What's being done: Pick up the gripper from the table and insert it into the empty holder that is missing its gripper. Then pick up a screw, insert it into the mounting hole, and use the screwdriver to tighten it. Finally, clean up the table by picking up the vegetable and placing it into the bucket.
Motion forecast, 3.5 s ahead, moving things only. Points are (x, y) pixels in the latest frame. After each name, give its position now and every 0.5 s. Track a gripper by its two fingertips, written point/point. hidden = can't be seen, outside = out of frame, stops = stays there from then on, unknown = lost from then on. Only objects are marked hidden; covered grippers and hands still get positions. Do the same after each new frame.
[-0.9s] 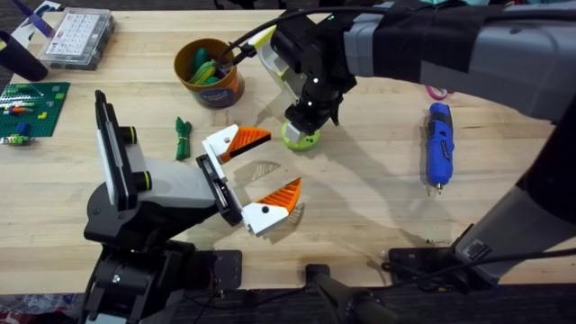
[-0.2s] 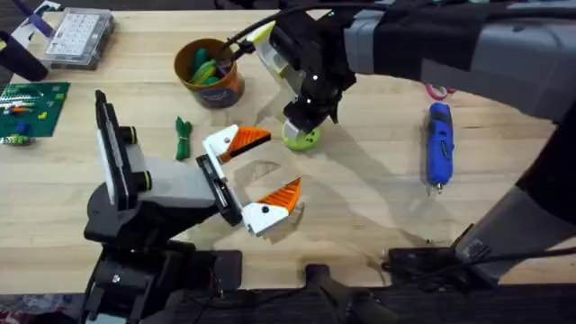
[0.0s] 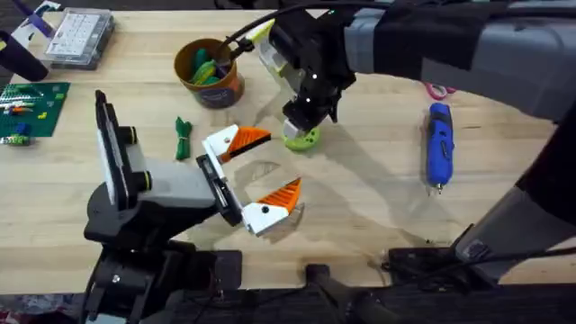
right gripper: (292, 131)/(297, 126) (280, 130)/(284, 125) stops

